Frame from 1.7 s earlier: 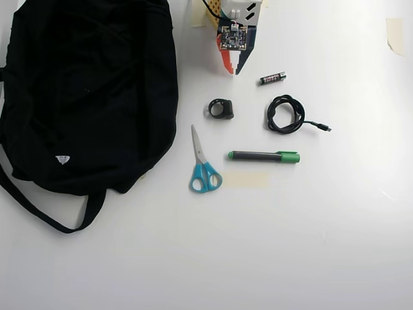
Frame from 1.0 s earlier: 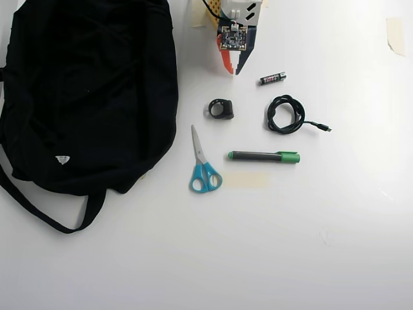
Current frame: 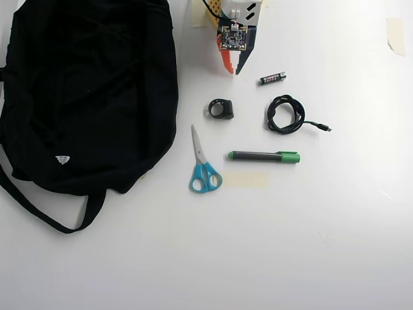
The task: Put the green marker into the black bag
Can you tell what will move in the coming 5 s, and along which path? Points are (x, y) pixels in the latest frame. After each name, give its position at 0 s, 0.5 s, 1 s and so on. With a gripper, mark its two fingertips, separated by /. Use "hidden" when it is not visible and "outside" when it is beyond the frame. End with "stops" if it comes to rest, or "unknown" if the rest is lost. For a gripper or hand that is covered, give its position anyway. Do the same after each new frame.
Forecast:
gripper: (236, 72)/(236, 72) (236, 73)/(236, 73) (237, 87)/(237, 87) (248, 106)/(248, 106) (257, 138)/(257, 138) (263, 173)/(263, 173) (264, 181)/(264, 181) (269, 179)/(269, 179) (265, 143)/(264, 143) (263, 109)/(263, 109) (265, 109)/(265, 109)

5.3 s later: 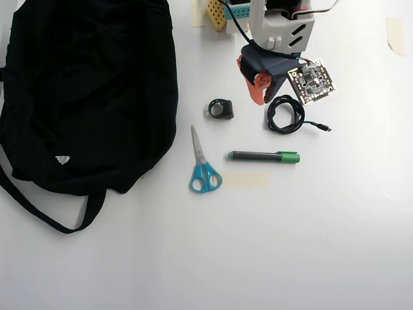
gripper: (265, 109)/(265, 109) (264, 109)/(264, 109) (264, 111)/(263, 111) (258, 126)/(253, 140) (256, 135)/(250, 150) (256, 129)/(252, 145) (281, 122)/(281, 147) (272, 138)/(271, 159) (266, 141)/(265, 161) (263, 149)/(263, 170) (262, 149)/(262, 173)

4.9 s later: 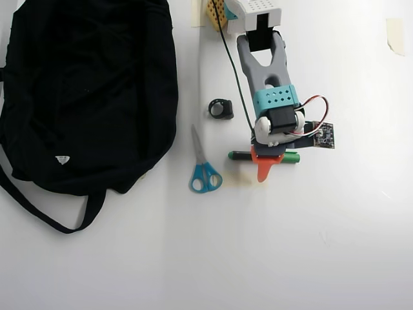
gripper: (262, 149)/(262, 175) (261, 149)/(261, 171) (257, 150)/(256, 173) (256, 151)/(255, 173) (256, 151)/(255, 166) (256, 151)/(255, 166) (256, 151)/(255, 166) (256, 152)/(255, 164) (256, 152)/(255, 163) (256, 152)/(255, 160) (256, 152)/(255, 160)

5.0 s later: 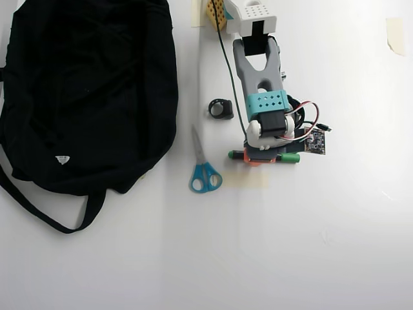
green marker: (264, 157) (263, 153) (263, 150) (275, 154) (282, 149) (264, 124) (253, 90) (240, 72) (213, 68) (160, 65) (102, 45)
gripper: (256, 152)/(255, 160) (256, 152)/(255, 156) (256, 152)/(255, 156) (265, 151)/(264, 155) (275, 146)/(274, 150) (257, 118)/(254, 122) (255, 88)/(251, 91) (245, 67)/(241, 70) (223, 68)/(218, 70) (173, 73)/(168, 72) (107, 53)/(103, 50)

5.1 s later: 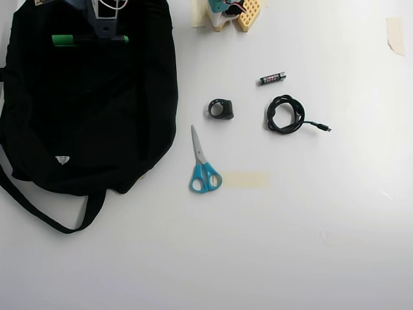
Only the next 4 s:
green marker: (90, 40) (92, 60) stops
gripper: (97, 49)/(93, 46) (88, 52)/(81, 47) (104, 46)/(104, 46) (201, 74)/(201, 74) (226, 78)/(226, 78) (229, 76)/(229, 76) (233, 74)/(233, 74) (240, 74)/(240, 74) (240, 74)/(240, 74)

